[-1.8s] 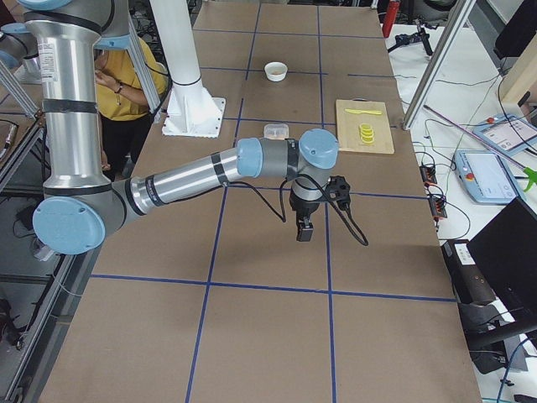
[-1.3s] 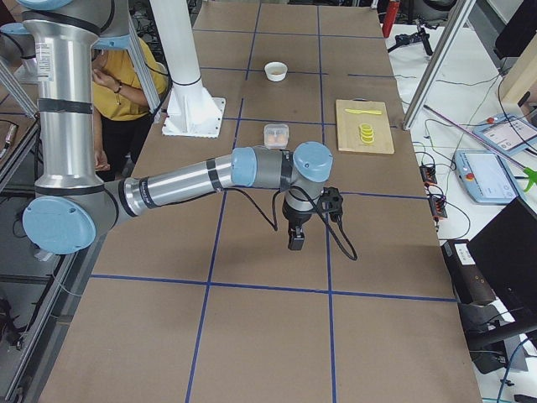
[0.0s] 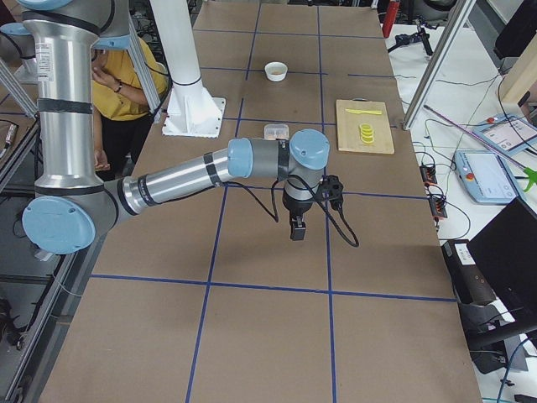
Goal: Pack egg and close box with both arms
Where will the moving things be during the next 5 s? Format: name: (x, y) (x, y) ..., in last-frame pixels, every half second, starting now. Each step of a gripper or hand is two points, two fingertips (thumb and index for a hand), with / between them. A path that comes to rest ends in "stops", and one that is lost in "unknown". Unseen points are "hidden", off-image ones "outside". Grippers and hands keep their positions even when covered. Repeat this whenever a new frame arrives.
brown egg: hidden hidden hidden hidden hidden hidden hidden hidden hidden (276, 71) (285, 65)
left gripper (far arm): outside outside (287, 51)/(287, 49) (283, 60)/(283, 57) (279, 68)/(280, 65) (277, 72)/(278, 69) (277, 73)/(278, 70) (277, 74)/(278, 71) (277, 73)/(278, 70) (277, 72)/(278, 69) (285, 65)/(286, 62)
hand (person's left, with wristwatch) on the right: (93, 67)/(88, 71) (94, 66)/(89, 70) (94, 66)/(89, 69) (94, 67)/(89, 71) (93, 69)/(88, 73) (93, 70)/(88, 74) (93, 71)/(88, 75) (93, 72)/(88, 76) (94, 83)/(89, 87) (94, 96)/(91, 102) (100, 98)/(95, 104)

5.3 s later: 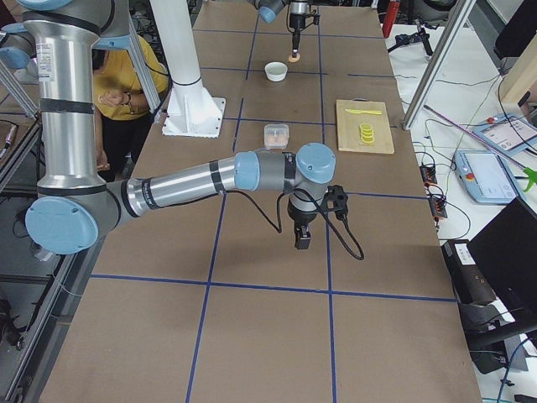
brown egg: (294, 58) (277, 97) (274, 113) (272, 125) (271, 133) (271, 133) (271, 133) (271, 133) hidden hidden hidden
right gripper (near arm): (301, 249)/(303, 244) (302, 250)/(304, 245) (304, 248)/(305, 243) (305, 246)/(306, 241) (304, 234)/(304, 229) (297, 207)/(297, 203) (287, 169)/(287, 166) (275, 126)/(276, 124) (291, 144)/(292, 141) (315, 181)/(316, 176) (327, 229)/(327, 223)
left gripper (far arm): (294, 58)/(294, 55) (277, 97)/(278, 94) (273, 109)/(275, 106) (271, 118)/(273, 115) (276, 113)/(279, 110) (292, 87)/(297, 85) (301, 74)/(307, 71) (308, 66)/(314, 63) (317, 51)/(324, 46) (326, 34)/(335, 27) outside
hand (person's left, with wristwatch) on the right: (105, 92)/(99, 99) (106, 76)/(97, 82) (103, 71)/(95, 77) (100, 68)/(92, 73) (97, 65)/(91, 71) outside outside (94, 71)/(85, 75) outside outside outside

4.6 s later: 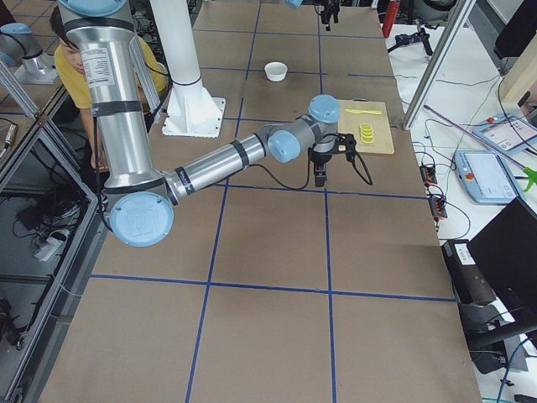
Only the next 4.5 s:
right gripper (near arm): (320, 187)/(321, 182) (328, 238)/(329, 232) (335, 272)/(335, 266) (336, 272)/(336, 266) (338, 272)/(338, 266) (340, 268)/(340, 263) (342, 264)/(343, 259) (344, 260)/(346, 255) (342, 259)/(345, 254) (339, 261)/(342, 255)
left gripper (far arm): (327, 31)/(336, 23) outside outside outside outside outside outside outside outside (310, 12)/(310, 9)

